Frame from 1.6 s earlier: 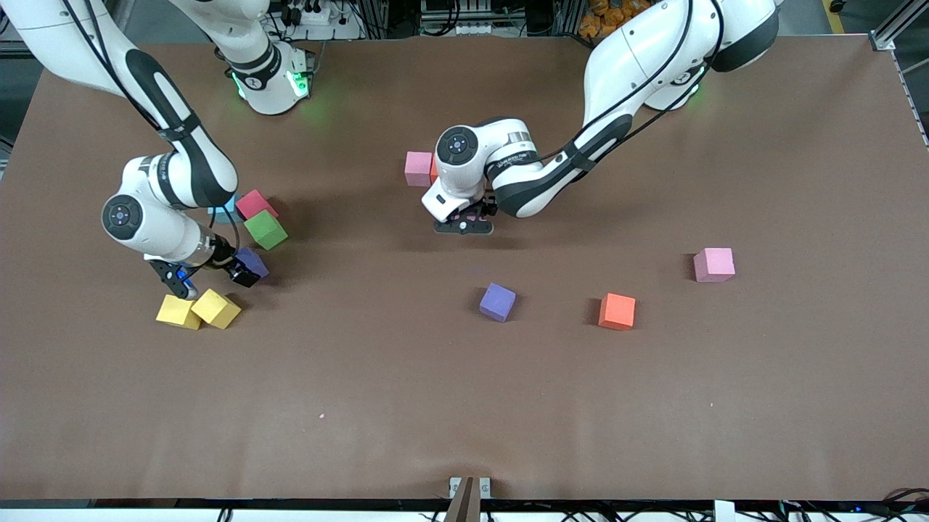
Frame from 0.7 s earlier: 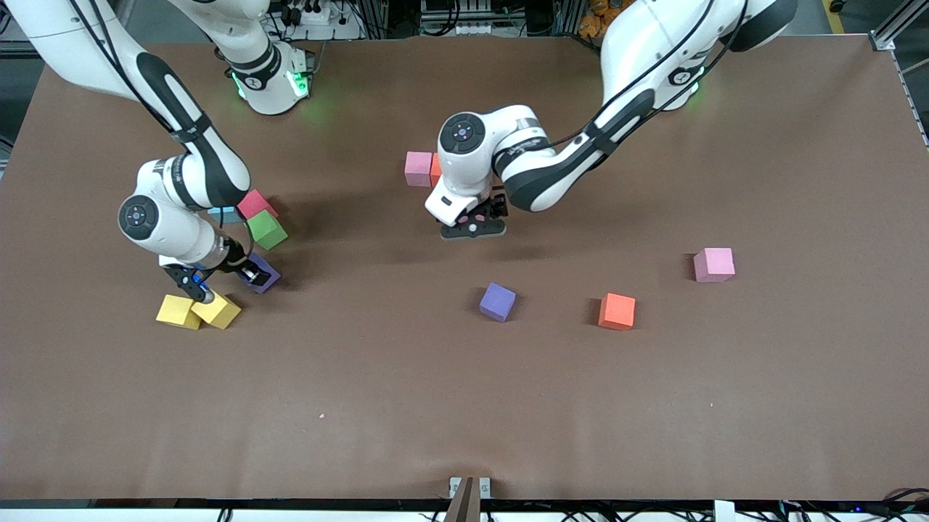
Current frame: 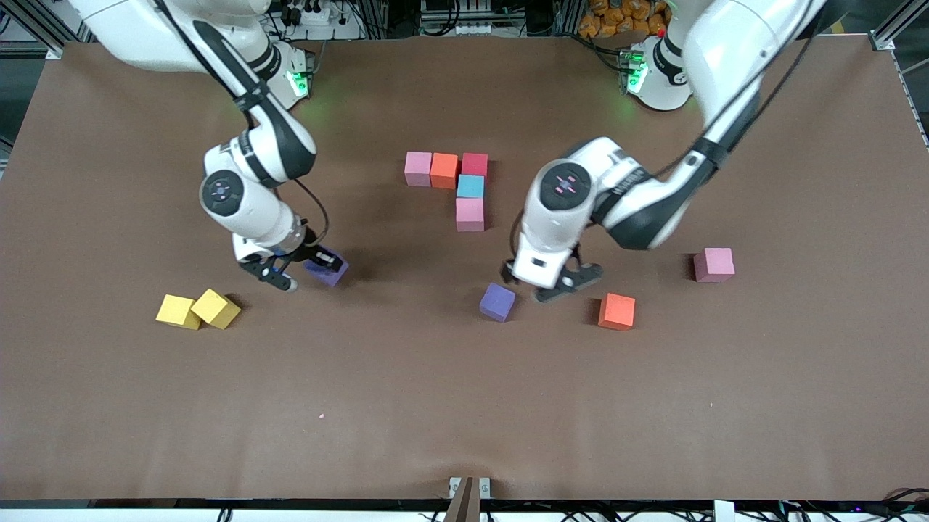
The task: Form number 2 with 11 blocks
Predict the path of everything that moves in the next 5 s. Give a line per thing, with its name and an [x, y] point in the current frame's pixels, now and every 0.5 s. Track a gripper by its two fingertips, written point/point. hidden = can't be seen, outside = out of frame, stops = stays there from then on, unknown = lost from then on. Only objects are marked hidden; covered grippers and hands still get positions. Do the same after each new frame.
purple block: [327, 267] [364, 250] [401, 233] [418, 226] [426, 224] [434, 222] [437, 221] stops
orange block: [617, 312] [617, 312] [617, 312] [617, 312] [617, 312] [617, 312] [616, 311] [616, 309] [606, 307] [578, 296] [550, 283]
robot's left gripper: [514, 279]/[553, 263] [577, 303]/[609, 277] [588, 303]/[611, 270] [623, 323]/[634, 284] [617, 326]/[620, 287] [620, 328]/[621, 290] [620, 329]/[620, 291] [616, 323]/[616, 299] [612, 327]/[613, 302] [578, 313]/[580, 287] [550, 299]/[552, 273]
robot's right gripper: [316, 260]/[334, 269] [372, 240]/[383, 257] [404, 221]/[408, 242] [423, 214]/[426, 235] [438, 211]/[439, 232] [438, 212]/[438, 233] [439, 213]/[439, 234] [440, 212]/[440, 232] [444, 208]/[444, 229] [444, 205]/[444, 230] [444, 196]/[444, 232]

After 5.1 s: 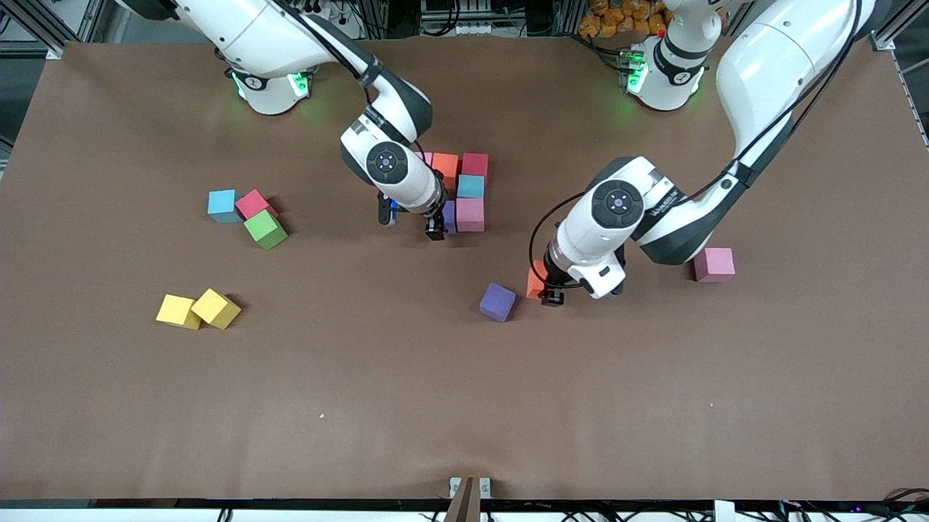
orange block: [543, 280] [512, 266] [466, 241] [434, 225] [412, 214] stops
yellow block: [216, 309] [216, 309] [216, 309] [216, 309] [216, 309] [217, 309] [219, 309] [222, 308] [214, 316] [219, 315] [254, 304]
robot's left gripper: [543, 297]/[545, 271] [512, 281]/[513, 255] [465, 253]/[466, 229] [428, 240]/[428, 216] [410, 222]/[412, 199] [410, 220]/[412, 198] [411, 225]/[414, 204] [411, 228]/[414, 206] [412, 229]/[415, 208] [412, 229]/[415, 206] [406, 232]/[410, 199]
robot's right gripper: [443, 194]/[443, 230] [420, 193]/[423, 232] [333, 233]/[353, 267] [253, 269]/[286, 286] [183, 295]/[225, 292] [183, 318]/[219, 295] [199, 315]/[229, 287] [206, 319]/[232, 291] [205, 323]/[222, 305] [205, 322]/[225, 306] [216, 316]/[239, 304]

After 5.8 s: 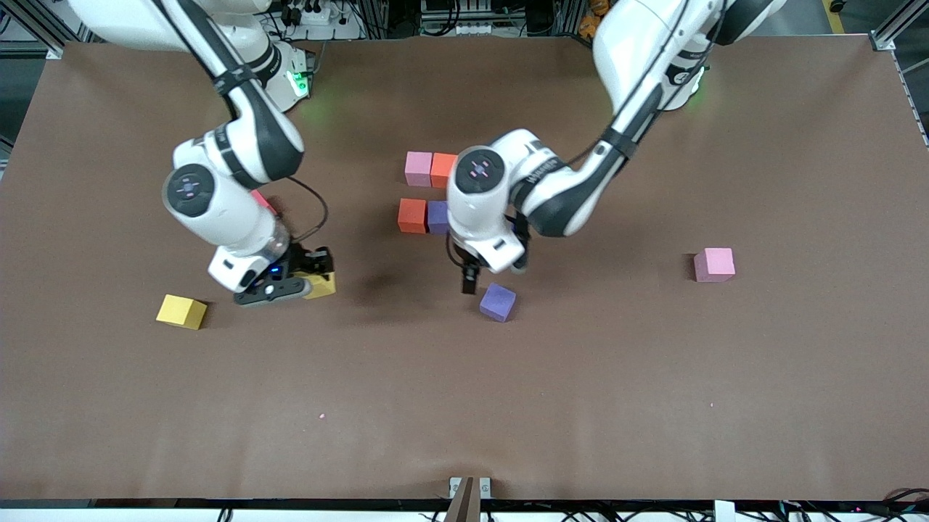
yellow block: [316, 283] [370, 272] [402, 261] [407, 251] [411, 247] stops
robot's left gripper: [471, 288]/[474, 249] [553, 326]/[557, 285] [627, 334]/[632, 292] [591, 324]/[605, 285] [546, 313]/[565, 277] [585, 326]/[605, 291] [580, 320]/[601, 286] [566, 316]/[587, 282] [540, 313]/[560, 278] [545, 320]/[563, 285] [550, 325]/[567, 289]
robot's right gripper: [304, 282]/[327, 277] [353, 280]/[376, 278] [392, 262]/[413, 260] [395, 249]/[416, 249] [401, 244]/[422, 245] [399, 245]/[420, 246] [402, 242]/[422, 244] [402, 242]/[423, 244] [402, 242]/[423, 244] [401, 243]/[422, 244] [392, 244]/[422, 246]

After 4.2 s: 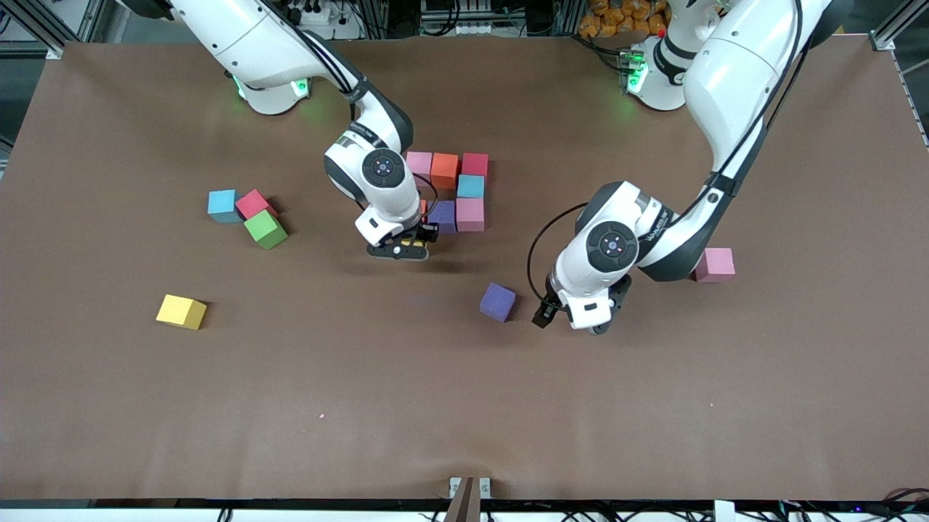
yellow block: [180, 312] [180, 312] [180, 312] [180, 312] [180, 312] [180, 312] [180, 312] [180, 312] [180, 312] [196, 311] [233, 309]
purple block: [498, 302] [498, 302] [498, 302] [498, 302] [498, 302] [498, 302] [498, 302] [498, 302] [500, 302] [530, 310] [585, 328]
robot's left gripper: [540, 316]/[559, 282] [549, 324]/[566, 288] [547, 326]/[564, 290] [510, 330]/[526, 295] [486, 320]/[502, 286] [490, 320]/[504, 286] [488, 314]/[501, 281] [496, 315]/[509, 281] [495, 309]/[506, 277] [523, 320]/[528, 298] [588, 345]/[588, 321]
robot's right gripper: [402, 243]/[422, 244] [401, 243]/[422, 244] [387, 246]/[424, 249] [379, 251]/[417, 256] [304, 269]/[345, 267] [236, 286]/[276, 276] [173, 301]/[214, 288] [147, 305]/[188, 305] [161, 303]/[195, 309] [171, 309]/[194, 315] [208, 306]/[231, 309]

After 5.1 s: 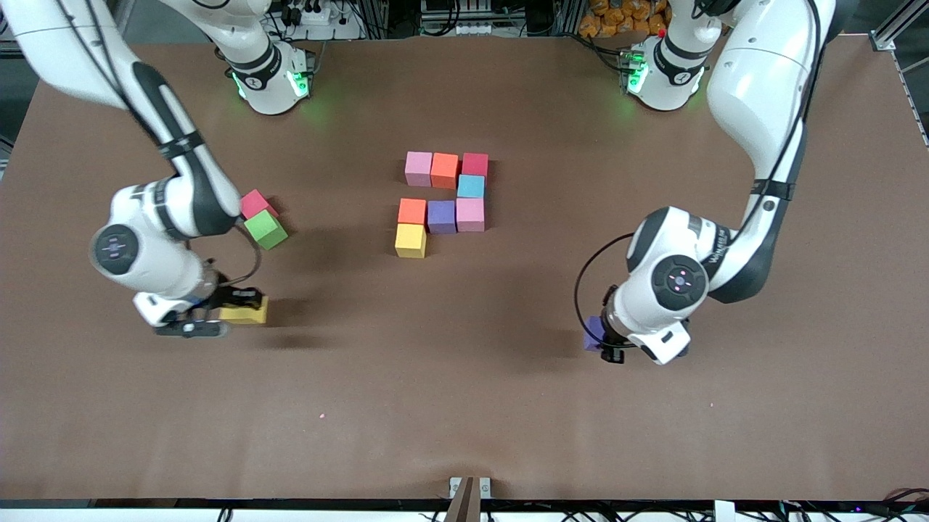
yellow block: [244, 309] [298, 296] [352, 284] [405, 272] stops
purple block: [601, 334] [610, 332] [618, 331] [627, 329] [625, 327] [622, 325] [610, 321] [553, 301] [501, 287] [473, 281] [460, 278]
robot's left gripper: [603, 347]/[603, 323] [617, 341]/[623, 318] [631, 344]/[637, 321] [629, 344]/[635, 320] [625, 341]/[632, 318] [622, 340]/[629, 316] [612, 336]/[618, 313] [553, 311]/[557, 288] [494, 295]/[496, 273] [465, 292]/[466, 272] [450, 290]/[451, 269]
robot's right gripper: [234, 306]/[259, 306] [336, 289]/[360, 286] [391, 268]/[414, 266] [394, 270]/[417, 268] [400, 266]/[423, 265] [395, 268]/[419, 268] [382, 271]/[419, 273] [338, 279]/[382, 281] [191, 258]/[240, 258] [97, 233]/[150, 235] [82, 229]/[136, 231]

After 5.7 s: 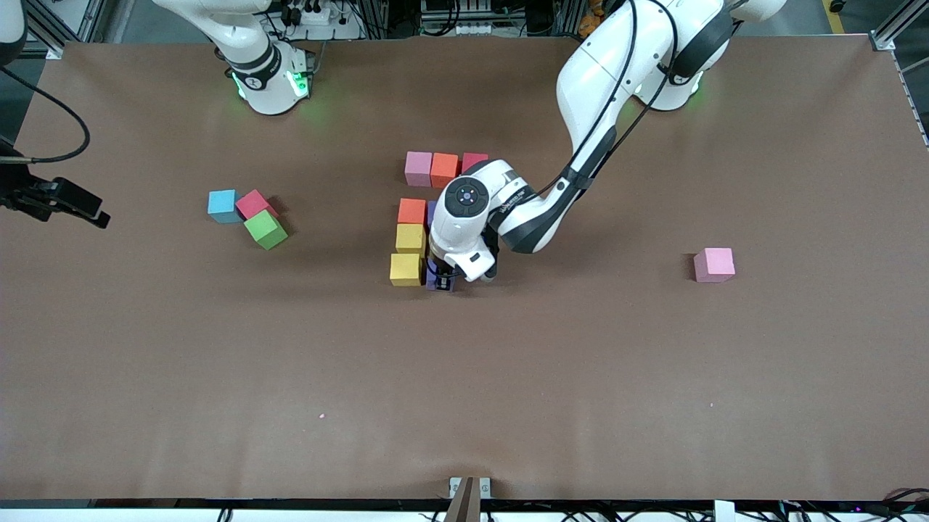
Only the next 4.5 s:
robot's left gripper: [439, 285]/[440, 265] [436, 283]/[437, 263] [434, 284]/[436, 255] [432, 288]/[435, 253] [439, 281]/[442, 244] [512, 301]/[512, 261] [615, 313]/[609, 272] [688, 299]/[684, 260] [710, 285]/[710, 247] [722, 279]/[722, 242]
robot's right gripper: [53, 216]/[106, 222] [46, 218]/[99, 225] [58, 224]/[111, 229] [67, 235]/[120, 239] [71, 230]/[124, 234] [83, 225]/[135, 229] [92, 234]/[146, 234] [75, 232]/[130, 231] [71, 221]/[129, 217] [32, 207]/[95, 204]

